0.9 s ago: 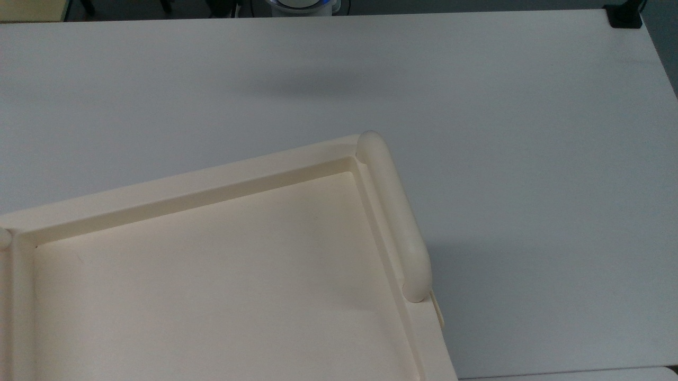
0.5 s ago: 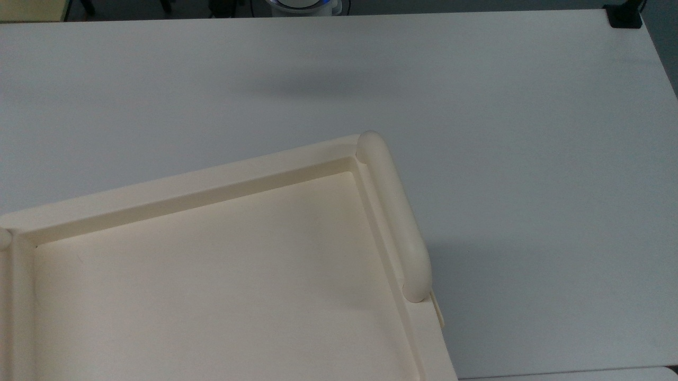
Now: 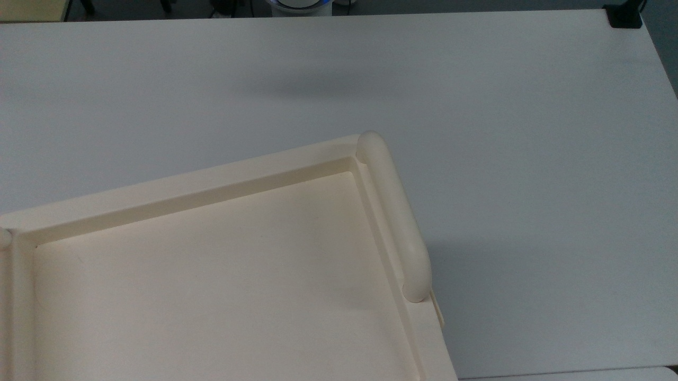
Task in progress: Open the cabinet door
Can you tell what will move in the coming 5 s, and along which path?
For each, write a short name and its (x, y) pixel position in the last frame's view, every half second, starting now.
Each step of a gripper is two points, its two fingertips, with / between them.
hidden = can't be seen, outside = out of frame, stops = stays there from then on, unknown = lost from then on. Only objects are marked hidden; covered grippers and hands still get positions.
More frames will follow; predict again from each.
gripper: outside/(243, 1) outside/(244, 2) (179, 20)/(243, 18) (196, 69)/(265, 64) (237, 112)/(287, 104) (269, 141)/(319, 132) (288, 164)/(327, 157) (298, 180)/(335, 173) (309, 180)/(323, 178) stops

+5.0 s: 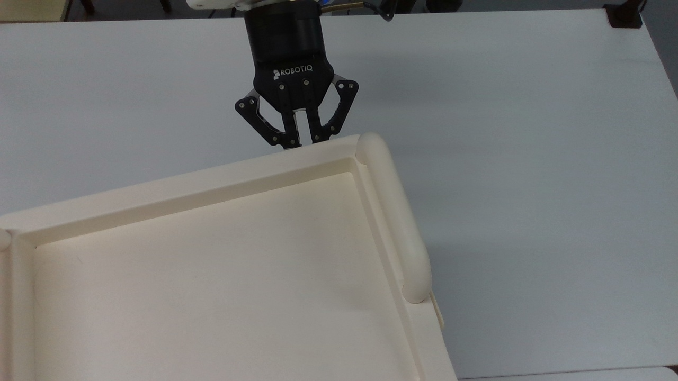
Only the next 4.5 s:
cream cabinet door: hidden hidden (191, 214) (173, 210) (139, 190) (96, 175) (61, 176) (45, 182) stops
cream plastic cabinet: (220, 294) (220, 294) (214, 295) (192, 299) (182, 303) stops
gripper: (308, 180)/(320, 178) (302, 165)/(314, 163) (290, 152)/(301, 150) (258, 141)/(270, 139) (150, 100)/(202, 96) (18, 56)/(78, 63) outside/(15, 36) outside outside (232, 4)/outside

